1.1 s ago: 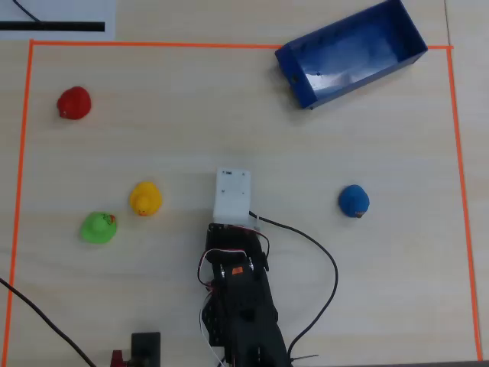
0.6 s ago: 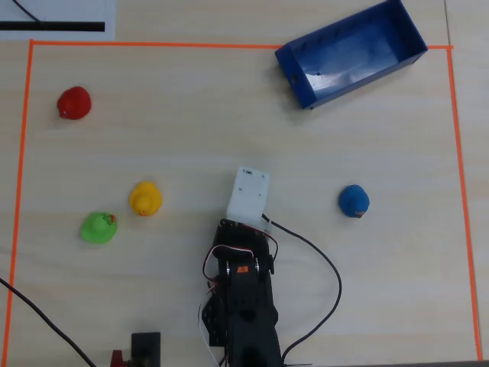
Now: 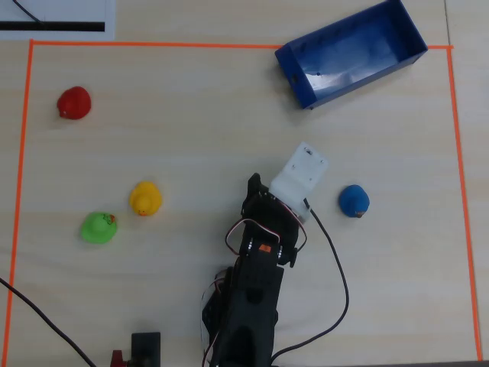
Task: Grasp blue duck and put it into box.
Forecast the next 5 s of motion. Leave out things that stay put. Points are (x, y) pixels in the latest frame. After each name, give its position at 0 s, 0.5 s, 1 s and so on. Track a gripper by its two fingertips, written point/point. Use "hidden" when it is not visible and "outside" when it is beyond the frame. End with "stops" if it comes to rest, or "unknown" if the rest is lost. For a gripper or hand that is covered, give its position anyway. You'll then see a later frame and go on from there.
blue rubber duck: (354, 201) (354, 201) hidden hidden hidden hidden (354, 201) (354, 201) (365, 191) (380, 178) (355, 116)
gripper: (276, 190)/(261, 178) (310, 165)/(291, 147) (389, 160)/(370, 136) (407, 185)/(387, 161) (384, 184)/(364, 162) (389, 191)/(369, 169) (386, 200)/(367, 178) (367, 208)/(348, 188) (364, 211)/(361, 208) (398, 174)/(396, 171) (382, 119)/(380, 116)

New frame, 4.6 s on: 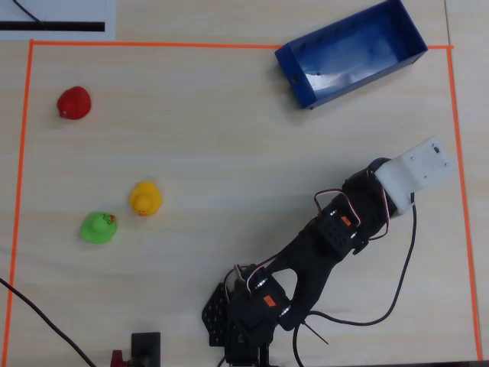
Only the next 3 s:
blue rubber duck: (383, 175) (348, 101) hidden hidden hidden (332, 71) (332, 71)
gripper: (398, 171)/(396, 168) (367, 94)/(365, 92) (339, 34)/(337, 32) (367, 35)/(354, 26) (327, 57)/(322, 53) (256, 181)/(256, 181) (241, 228)/(241, 228)

